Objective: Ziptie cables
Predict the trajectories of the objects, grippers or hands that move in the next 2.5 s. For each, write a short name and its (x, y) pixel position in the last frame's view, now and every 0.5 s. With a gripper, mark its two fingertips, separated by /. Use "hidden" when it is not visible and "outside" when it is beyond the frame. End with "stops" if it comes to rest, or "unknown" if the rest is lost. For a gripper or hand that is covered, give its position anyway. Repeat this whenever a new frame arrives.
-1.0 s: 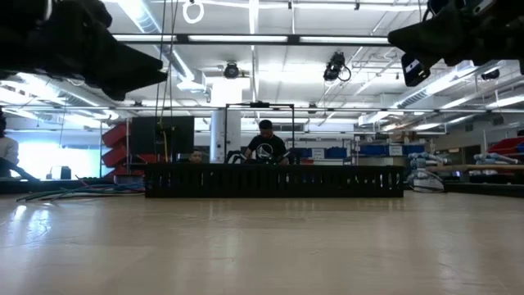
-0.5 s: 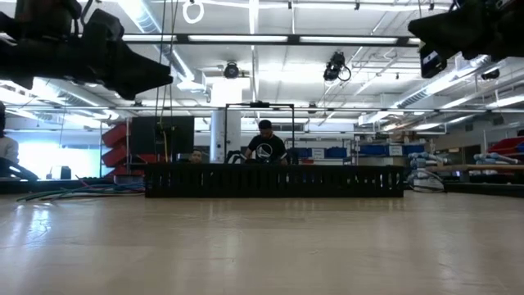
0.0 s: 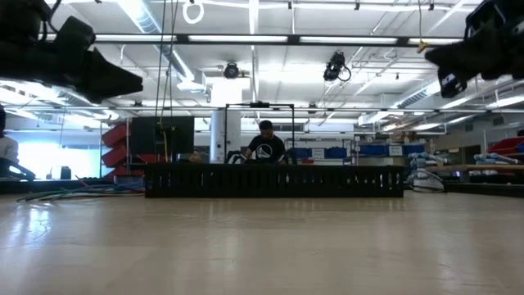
robot's left gripper: (144, 88)/(143, 81) (142, 101)/(144, 96) (145, 103)/(148, 102) stops
robot's right gripper: (426, 52)/(426, 52) (423, 72)/(423, 72) (424, 79)/(424, 79) stops

